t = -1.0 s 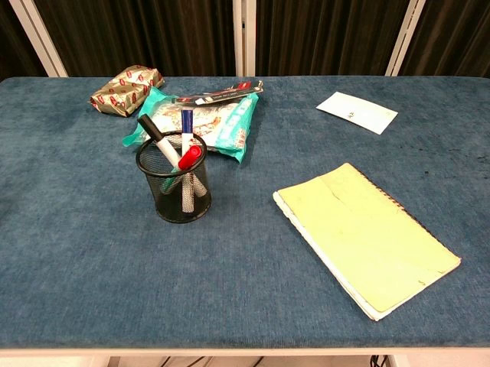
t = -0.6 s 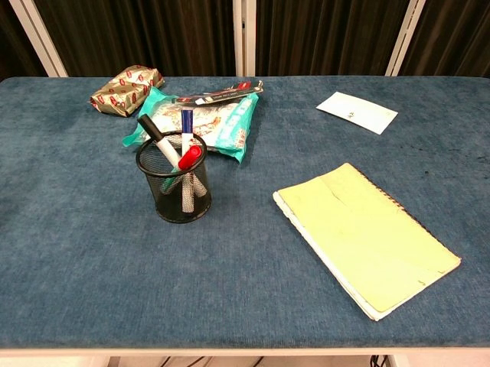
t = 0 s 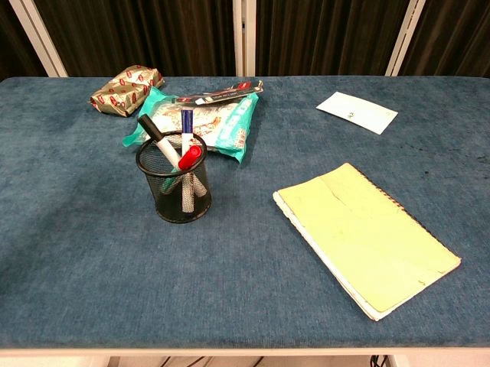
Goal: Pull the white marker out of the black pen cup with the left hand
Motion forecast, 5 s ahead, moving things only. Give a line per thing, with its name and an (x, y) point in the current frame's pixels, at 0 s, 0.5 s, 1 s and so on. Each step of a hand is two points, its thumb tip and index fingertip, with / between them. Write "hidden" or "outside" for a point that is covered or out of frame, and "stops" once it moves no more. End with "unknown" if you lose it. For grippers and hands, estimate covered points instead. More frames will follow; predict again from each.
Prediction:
white marker with black cap: (173, 157) (173, 157) (173, 157) (173, 157) (173, 157) (173, 157) (172, 158) (169, 152) (162, 137) (124, 70) (62, 93)
left robot hand: outside (83, 123)/(128, 62) (133, 134)/(161, 99) (136, 141)/(157, 118) (142, 136)/(159, 121) (144, 135)/(158, 125) (147, 135)/(158, 129) (146, 127)/(157, 123) (141, 110)/(153, 107) (90, 38)/(107, 40) (32, 70)/(41, 77)

